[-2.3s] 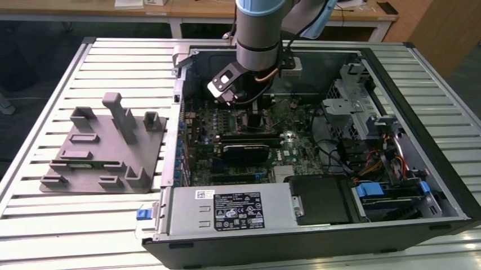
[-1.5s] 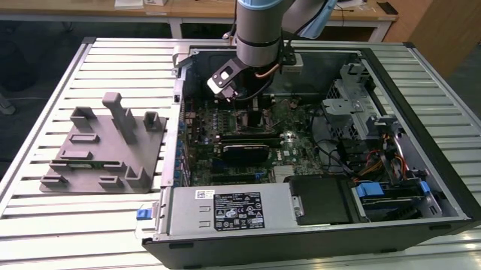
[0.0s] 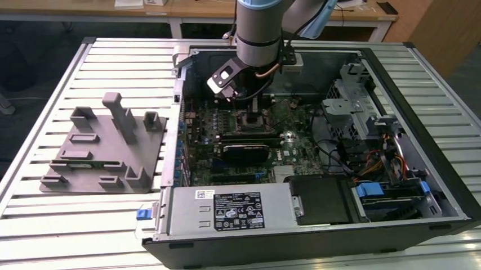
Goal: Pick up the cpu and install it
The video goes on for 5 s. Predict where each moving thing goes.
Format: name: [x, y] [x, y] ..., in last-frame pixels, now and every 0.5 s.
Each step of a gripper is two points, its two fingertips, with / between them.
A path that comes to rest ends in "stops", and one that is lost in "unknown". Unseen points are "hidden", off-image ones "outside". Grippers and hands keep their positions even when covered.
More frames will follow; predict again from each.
gripper: [251, 125]/[251, 119] [251, 122]/[251, 122] [251, 122]/[251, 122] [251, 122]/[251, 122] [251, 123]/[251, 123] [251, 123]/[251, 123] [251, 123]/[251, 123] [251, 123]/[251, 123] [252, 121]/[251, 121] [252, 118]/[252, 117] [252, 115]/[252, 115]

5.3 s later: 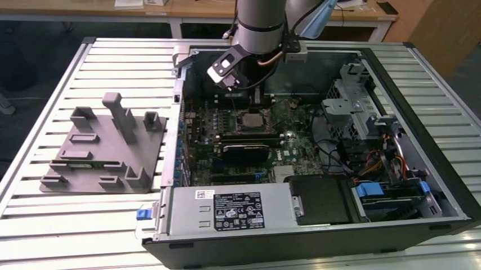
gripper: [253, 115]/[253, 115] [256, 115]/[256, 114] [256, 112]/[256, 112] [257, 110]/[257, 110] [257, 110]/[257, 109] [257, 109]/[257, 109] [257, 108]/[257, 108] [257, 106]/[257, 106] stops

